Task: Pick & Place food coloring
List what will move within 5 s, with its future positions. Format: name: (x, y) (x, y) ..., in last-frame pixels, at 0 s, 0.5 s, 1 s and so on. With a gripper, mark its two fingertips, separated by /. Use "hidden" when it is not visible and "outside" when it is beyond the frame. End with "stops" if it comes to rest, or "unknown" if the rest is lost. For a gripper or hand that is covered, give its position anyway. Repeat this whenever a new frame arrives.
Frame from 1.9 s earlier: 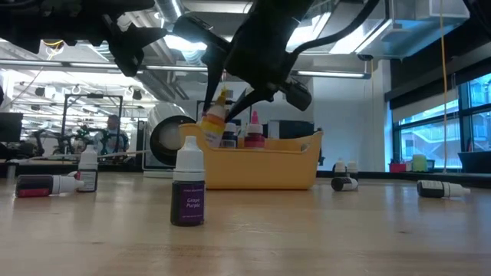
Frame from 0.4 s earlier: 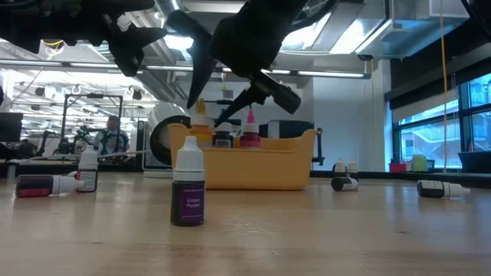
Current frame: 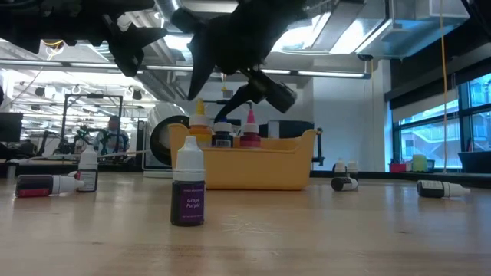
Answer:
red food coloring bottle: hidden hidden hidden hidden hidden hidden hidden hidden hidden (331, 48) (258, 102)
robot's right gripper: (216, 118)/(194, 98) (274, 77)/(253, 71) (431, 13)/(394, 34) outside outside outside outside outside (475, 59)/(460, 70) (345, 1)/(337, 9) (256, 87)/(252, 90)

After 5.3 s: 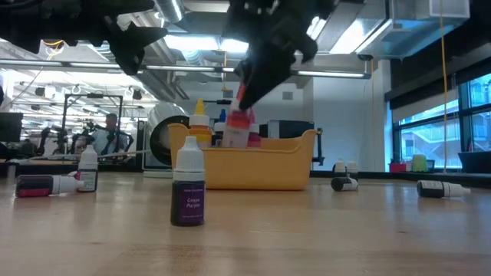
red food coloring bottle: (238, 125) (230, 133) (224, 140) stops
small dark white-capped bottle: (352, 172) (352, 172) (352, 172) (352, 172) (352, 172) (352, 172) (352, 172) (352, 172) (352, 172) (356, 165) (334, 130)
robot's right gripper: (241, 106)/(237, 108) (236, 119)/(230, 121) (254, 96)/(244, 100) (351, 107)/(341, 110) (347, 150)/(342, 147) (351, 160)/(345, 156) (350, 160)/(345, 157) (350, 160)/(345, 157) (351, 172)/(346, 168) (353, 171)/(351, 170) (332, 121)/(331, 121)

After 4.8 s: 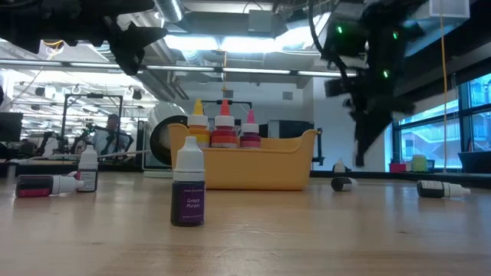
small dark white-capped bottle: (360, 154) (296, 94) hidden hidden hidden hidden hidden hidden hidden hidden hidden
small dark white-capped bottle: (340, 172) (340, 172) (340, 172) (340, 172) (340, 172) (340, 172) (340, 172) (340, 172) (333, 162) (317, 138) (300, 113)
robot's right gripper: (359, 154)/(358, 152) (297, 93)/(297, 93) (282, 148)/(281, 148) (284, 161)/(281, 160) (280, 131)/(278, 130) (342, 110)/(336, 110) (337, 139)/(330, 138) (340, 160)/(331, 155) (340, 172)/(334, 169) (340, 170)/(337, 170) (315, 114)/(314, 113)

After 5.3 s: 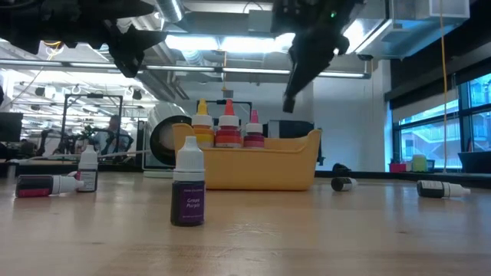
small dark white-labeled bottle: (442, 189) (442, 189) (442, 189) (442, 189) (442, 189) (442, 189) (440, 188) (430, 183) (380, 133) (285, 63) (267, 125)
robot's right gripper: (289, 96)/(288, 96) (284, 153)/(282, 152) (284, 161)/(281, 158) (282, 138)/(279, 136) (352, 91)/(346, 94) (434, 141)/(425, 144) (435, 186)/(420, 186) (430, 195)/(422, 193) (384, 143)/(380, 142) (277, 58)/(275, 60) (262, 131)/(260, 131)

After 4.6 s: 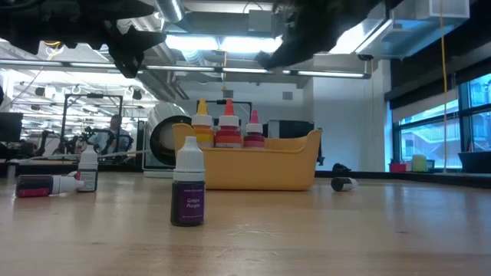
small dark white-labeled bottle: (270, 62) (266, 141) (267, 147) (267, 147) hidden hidden hidden hidden hidden hidden hidden
small dark white-labeled bottle: (344, 184) (344, 184) (344, 184) (344, 184) (344, 184) (344, 184) (344, 184) (344, 184) (344, 184) (345, 184) (333, 151)
robot's right gripper: (268, 65)/(266, 67) (263, 142)/(261, 142) (263, 152)/(262, 150) (264, 152)/(262, 150) (282, 121)/(277, 120) (334, 118)/(327, 118) (352, 154)/(334, 150) (349, 167)/(335, 162) (347, 177)/(333, 172) (348, 193)/(340, 189) (357, 168)/(354, 167)

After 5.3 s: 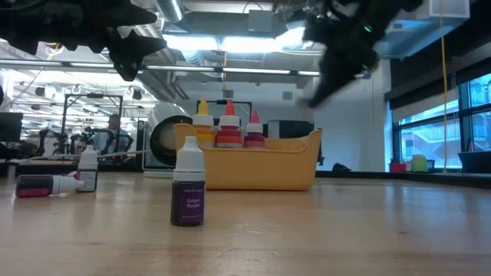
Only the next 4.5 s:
small dark white-labeled bottle: (311, 103) (272, 123) (271, 153) hidden hidden hidden hidden hidden hidden hidden
robot's left gripper: (167, 43)/(156, 20) (166, 46)/(156, 23) (166, 46)/(156, 24) (166, 46)/(156, 24) (166, 46)/(156, 24) (149, 46)/(134, 17) (148, 52)/(130, 22) (201, 36)/outside (218, 107)/(195, 79) (211, 167)/(178, 164)
robot's right gripper: (314, 110)/(313, 109) (270, 124)/(269, 124) (271, 157)/(270, 156) (272, 157)/(270, 156) (309, 85)/(305, 87) (335, 78)/(331, 80) (333, 86)/(329, 87) stops

